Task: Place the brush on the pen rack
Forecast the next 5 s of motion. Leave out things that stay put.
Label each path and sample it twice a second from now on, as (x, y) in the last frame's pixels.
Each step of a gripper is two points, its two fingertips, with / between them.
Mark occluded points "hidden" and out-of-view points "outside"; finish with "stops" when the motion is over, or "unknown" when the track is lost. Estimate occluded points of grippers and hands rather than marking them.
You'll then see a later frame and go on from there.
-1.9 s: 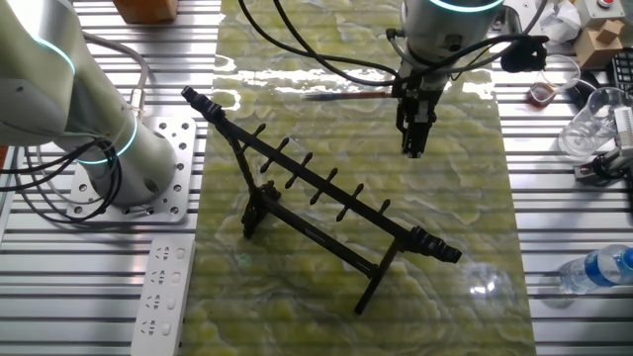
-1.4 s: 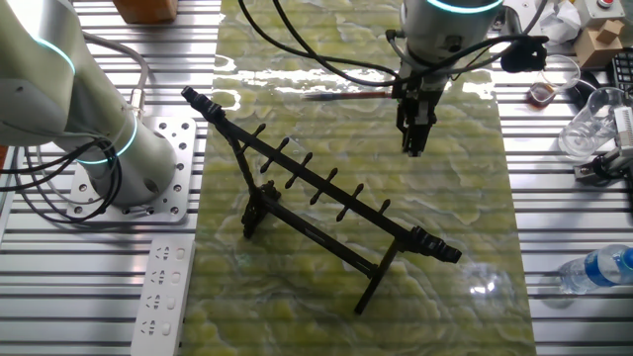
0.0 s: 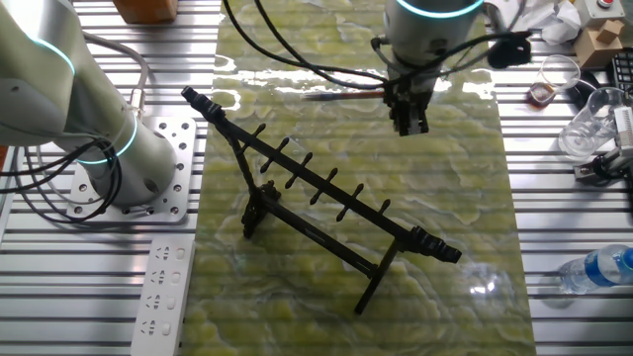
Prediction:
gripper: (400, 127)/(400, 127) (394, 110)/(394, 110) (392, 94)/(392, 94) (392, 91)/(392, 91) (391, 93)/(391, 93) (390, 93)/(390, 93) (390, 93)/(390, 93) (391, 93)/(391, 93) (388, 85)/(393, 93) (387, 65)/(396, 81) (373, 52)/(381, 69)

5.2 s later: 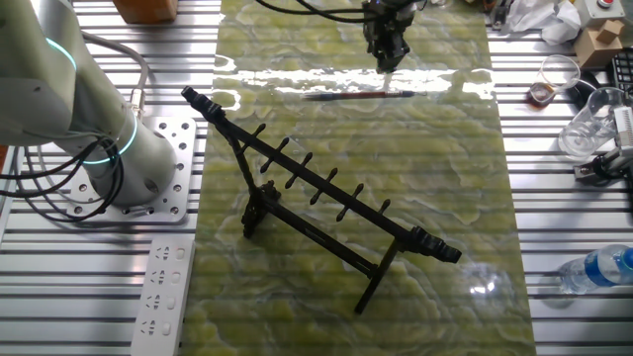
gripper: (371, 53)/(379, 70) (368, 58)/(374, 74) (368, 60)/(374, 76) (368, 65)/(373, 72) (366, 65)/(373, 71) (364, 66)/(373, 70) (355, 68)/(374, 70) (353, 70)/(372, 71) (353, 70)/(372, 73) (354, 67)/(370, 76) (355, 69)/(367, 81)

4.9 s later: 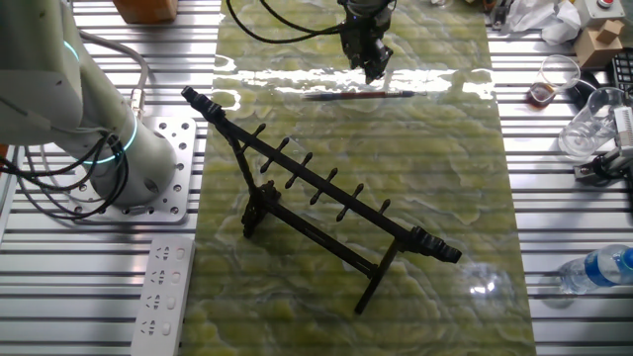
gripper: (355, 68)/(367, 80) (357, 72)/(364, 83) (358, 70)/(364, 85) (359, 74)/(361, 82) (358, 69)/(363, 85) (360, 68)/(366, 98) (362, 83)/(365, 106) (361, 91)/(363, 103) (362, 96)/(362, 98) (360, 92)/(361, 94) (357, 93)/(357, 95)

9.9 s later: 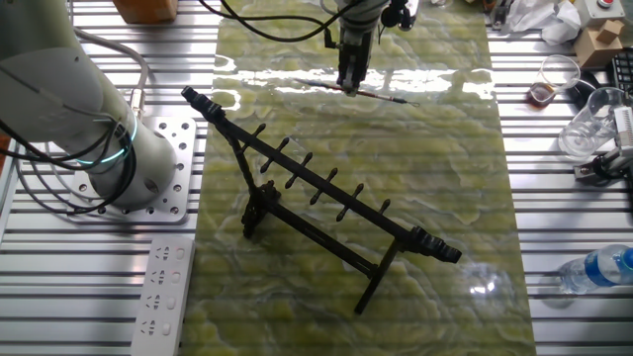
gripper: (352, 91)/(351, 93) (352, 90)/(351, 94) (352, 84)/(350, 100) (349, 86)/(353, 98) (350, 89)/(356, 94) (350, 89)/(364, 92) (344, 91)/(370, 85) (344, 95)/(364, 79) (344, 83)/(352, 73) (342, 82)/(352, 73) (337, 82)/(351, 75)

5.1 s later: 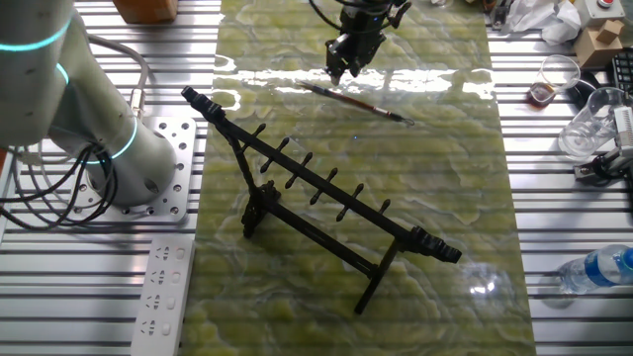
gripper: (336, 82)/(351, 76) (331, 82)/(348, 77) (332, 85)/(348, 77) (334, 88)/(350, 80) (334, 89)/(349, 80) (334, 93)/(349, 83) (330, 97)/(344, 86) (328, 98)/(342, 88) (331, 97)/(338, 92) stops

